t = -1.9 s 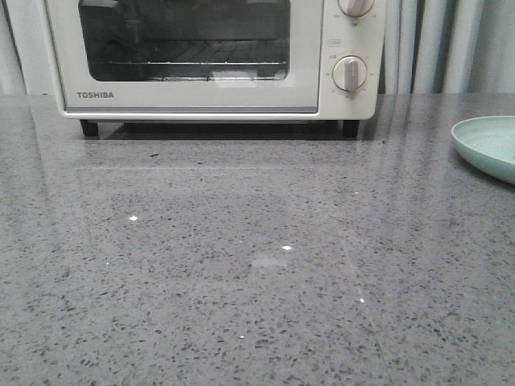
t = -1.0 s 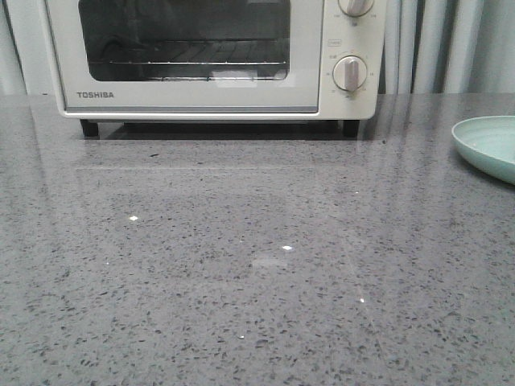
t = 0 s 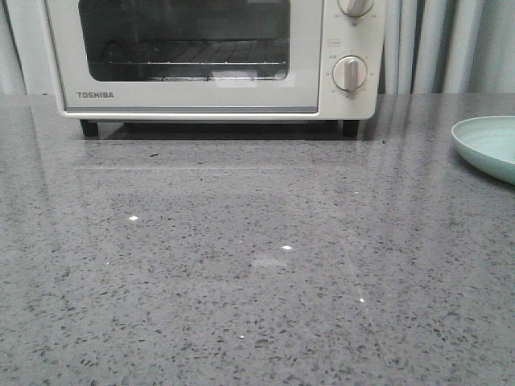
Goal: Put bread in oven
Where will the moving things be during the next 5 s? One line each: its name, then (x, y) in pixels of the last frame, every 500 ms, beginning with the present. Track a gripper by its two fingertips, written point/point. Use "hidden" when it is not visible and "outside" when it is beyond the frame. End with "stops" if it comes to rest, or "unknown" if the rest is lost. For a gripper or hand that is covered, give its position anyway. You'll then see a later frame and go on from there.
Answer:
toaster oven door: (187, 47) (187, 47) (187, 47) (187, 47) (187, 47) (187, 47) (187, 47) (187, 47) (186, 47) (185, 87) (176, 124)

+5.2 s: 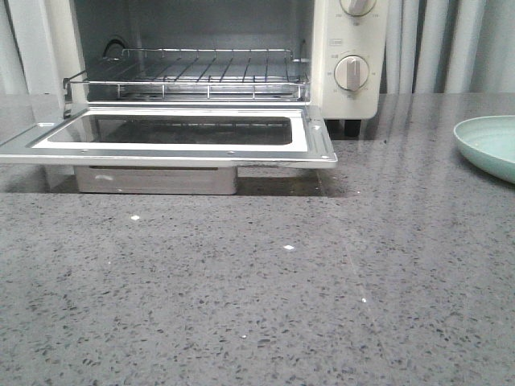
golden croissant bread: hidden hidden hidden hidden hidden hidden (490, 33) (440, 13) (336, 26) (232, 38) (203, 49)
right gripper: outside outside outside outside outside outside outside outside outside (200, 31)/(208, 26) (191, 43)/(200, 36)

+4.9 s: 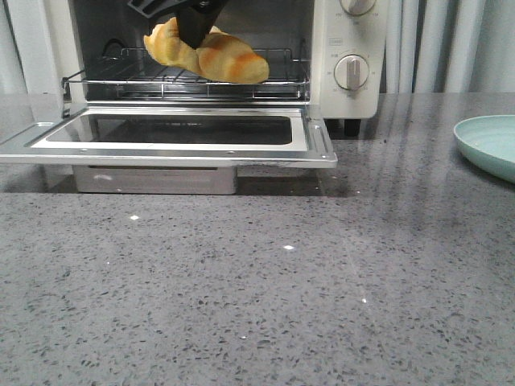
golden croissant bread: (206, 52) (195, 48) (192, 54) stops
right gripper: (194, 47)/(202, 39) (179, 39)/(190, 32) (169, 47)/(183, 38) (167, 47)/(183, 38) outside outside outside outside outside outside outside

